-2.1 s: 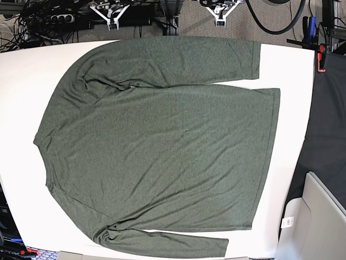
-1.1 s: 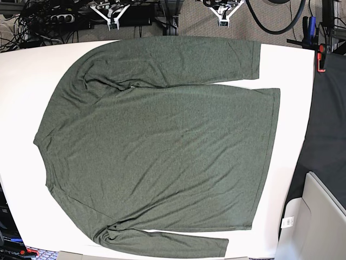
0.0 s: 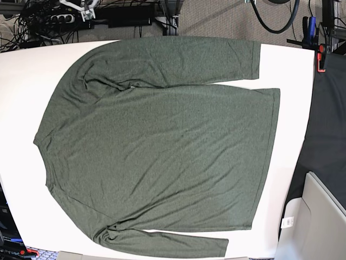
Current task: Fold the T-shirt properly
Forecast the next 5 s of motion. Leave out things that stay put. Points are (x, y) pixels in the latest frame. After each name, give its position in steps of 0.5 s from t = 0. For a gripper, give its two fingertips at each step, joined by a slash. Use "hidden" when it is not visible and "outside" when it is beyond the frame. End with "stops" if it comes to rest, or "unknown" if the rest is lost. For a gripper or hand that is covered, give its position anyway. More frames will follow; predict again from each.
robot's left gripper: outside (266, 12)/(265, 12) (260, 30)/(259, 30) (255, 38)/(255, 38) (268, 44)/(258, 45) (260, 54)/(248, 55) (263, 56)/(251, 57) (266, 57)/(254, 59) (244, 56)/(236, 56) (239, 56)/(238, 56) (238, 55)/(237, 55)
robot's right gripper: (90, 6)/(89, 7) (74, 16)/(73, 16) (60, 28)/(59, 28) (54, 41)/(53, 41) (53, 48)/(52, 48) (53, 49)/(52, 49) (53, 50)/(52, 50) (53, 50)/(52, 50) (47, 51)/(46, 51) (45, 60)/(42, 60) (78, 67)/(71, 67)

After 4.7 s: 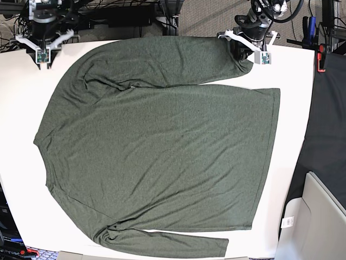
green long-sleeved T-shirt: (156, 144) (156, 144) (156, 144) (156, 144) (156, 144) (156, 144) (155, 143) (152, 142) (151, 148) (149, 160) (149, 160)
robot's left gripper: (238, 55)/(237, 55) (238, 55)/(237, 55) (240, 55)/(239, 56) (241, 56)/(240, 56) (241, 56)/(240, 56) (241, 56)/(240, 56) (247, 54)/(246, 54) (252, 43)/(251, 43) (254, 79)/(253, 79) (265, 104)/(264, 104) (265, 103)/(264, 103)
robot's right gripper: (52, 65)/(45, 65) (79, 69)/(73, 69) (74, 65)/(64, 62) (79, 65)/(70, 62) (84, 74)/(76, 69) (84, 74)/(80, 72) (78, 65)/(78, 65) (64, 55)/(64, 55) (57, 84)/(56, 84) (74, 106)/(73, 106) (76, 107)/(75, 107)

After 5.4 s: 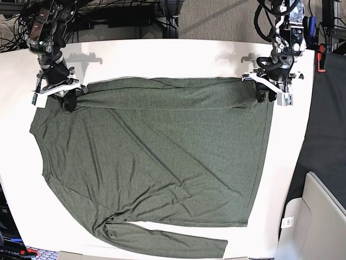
green long-sleeved T-shirt: (149, 160) (149, 160) (149, 160) (150, 159) (152, 156) (156, 151) (161, 145) (158, 151) (158, 161) (159, 166) (159, 167)
robot's left gripper: (269, 99)/(259, 99) (277, 77)/(263, 79) (271, 84)/(259, 87) (266, 90)/(260, 92) (268, 84)/(267, 84) (277, 68)/(277, 68) (279, 76)/(278, 76) (281, 97)/(281, 97) (282, 122)/(282, 122) (283, 131)/(283, 131) (272, 130)/(272, 130)
robot's right gripper: (76, 107)/(75, 107) (76, 107)/(75, 107) (76, 108)/(75, 107) (76, 108)/(75, 108) (76, 105)/(76, 105) (76, 90)/(75, 90) (74, 103)/(73, 103) (73, 112)/(72, 112) (70, 129)/(70, 129) (71, 145)/(71, 145) (70, 143)/(70, 143)

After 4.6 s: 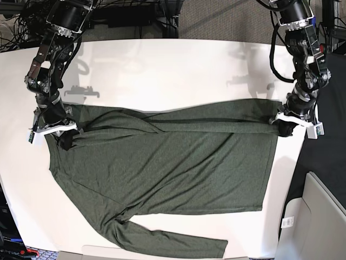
green long-sleeved T-shirt: (159, 166) (159, 167) (159, 167) (159, 167) (159, 167) (159, 167) (159, 167) (159, 167) (159, 163) (158, 157) (160, 152)
robot's left gripper: (283, 132)/(282, 133) (273, 130)/(272, 130) (281, 122)/(274, 125) (278, 100)/(267, 104) (268, 105)/(259, 110) (263, 112)/(263, 112) (264, 111)/(263, 112) (264, 111)/(263, 112) (270, 110)/(269, 111) (277, 99)/(276, 99) (284, 91)/(283, 91)
robot's right gripper: (72, 146)/(71, 146) (70, 143)/(70, 143) (73, 140)/(68, 137) (70, 133)/(63, 131) (69, 117)/(62, 115) (63, 102)/(57, 99) (61, 105)/(49, 98) (64, 114)/(55, 105) (51, 104)/(51, 103) (45, 94)/(45, 94) (40, 91)/(40, 90)

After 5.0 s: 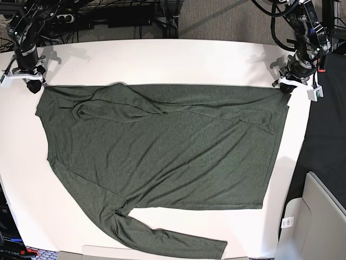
robot's left gripper: (284, 91)/(283, 91) (286, 95)/(285, 96) (282, 91)/(279, 93) (280, 90)/(276, 92) (281, 93)/(277, 95) (281, 92)/(277, 94) (281, 92)/(277, 94) (281, 92)/(277, 94) (280, 92)/(276, 94) stops
robot's right gripper: (40, 91)/(40, 90) (49, 86)/(49, 86) (60, 87)/(56, 82) (64, 103)/(61, 98) (64, 105)/(61, 100) (66, 92)/(63, 87) (61, 89)/(58, 83) (53, 106)/(51, 100) (41, 97)/(37, 91) (39, 96)/(34, 90) (48, 94)/(43, 88)

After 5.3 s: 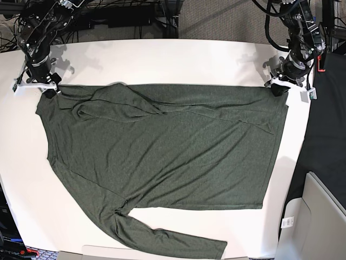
green long-sleeved T-shirt: (160, 152) (160, 152) (160, 152) (160, 152) (160, 152) (160, 152) (160, 152) (160, 150) (161, 147) (162, 134) (161, 126)
robot's left gripper: (278, 91)/(274, 94) (278, 91)/(274, 93) (278, 91)/(274, 93) (278, 91)/(274, 93) (277, 102)/(277, 102) (285, 93)/(279, 98) (282, 93)/(273, 100) (268, 100)/(262, 104) (267, 95)/(266, 95) (272, 81)/(271, 81) (276, 70)/(275, 70)
robot's right gripper: (55, 95)/(50, 89) (49, 92)/(44, 86) (51, 95)/(43, 84) (63, 105)/(56, 95) (61, 99)/(60, 97) (61, 98)/(60, 97) (61, 99)/(60, 97) (61, 99)/(60, 97) (55, 93)/(54, 92) (51, 81)/(51, 80) (45, 68)/(44, 67)

